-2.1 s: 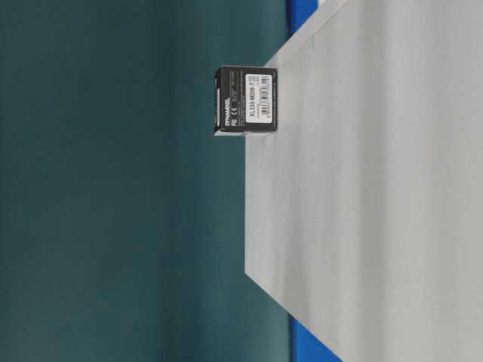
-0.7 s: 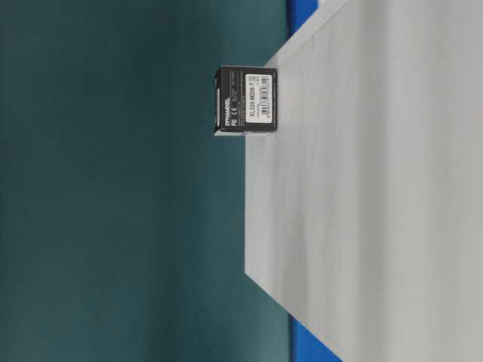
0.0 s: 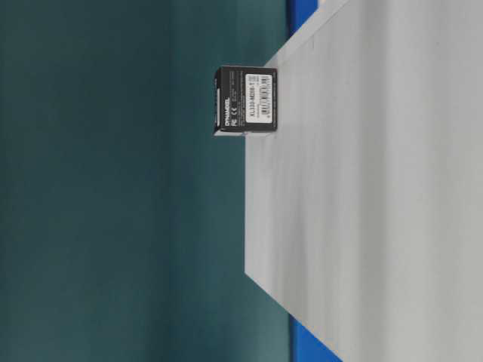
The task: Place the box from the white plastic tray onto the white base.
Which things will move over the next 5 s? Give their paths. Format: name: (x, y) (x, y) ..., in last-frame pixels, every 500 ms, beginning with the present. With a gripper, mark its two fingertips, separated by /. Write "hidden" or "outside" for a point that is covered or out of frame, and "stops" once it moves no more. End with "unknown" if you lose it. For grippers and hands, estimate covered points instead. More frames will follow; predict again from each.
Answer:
black Dynamixel box: hidden hidden hidden hidden hidden hidden hidden (193, 2) (208, 30) (226, 56) (247, 73)
black robot gripper: outside outside outside outside outside outside outside outside (220, 27)/(208, 51) (236, 49)/(223, 71) (257, 69)/(242, 86)

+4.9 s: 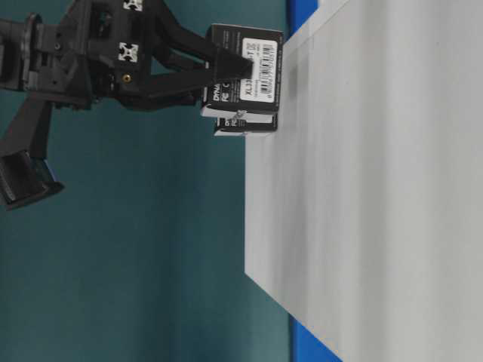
black Dynamixel box: (242, 72) (263, 75) (271, 75) stops
black robot gripper: (252, 69)/(238, 86) (275, 70)/(256, 87) (283, 71)/(263, 88) (286, 72)/(265, 89) (288, 72)/(266, 90) (294, 69)/(268, 90) (259, 70)/(237, 90) (181, 44)/(167, 63) (113, 0)/(106, 20) outside outside

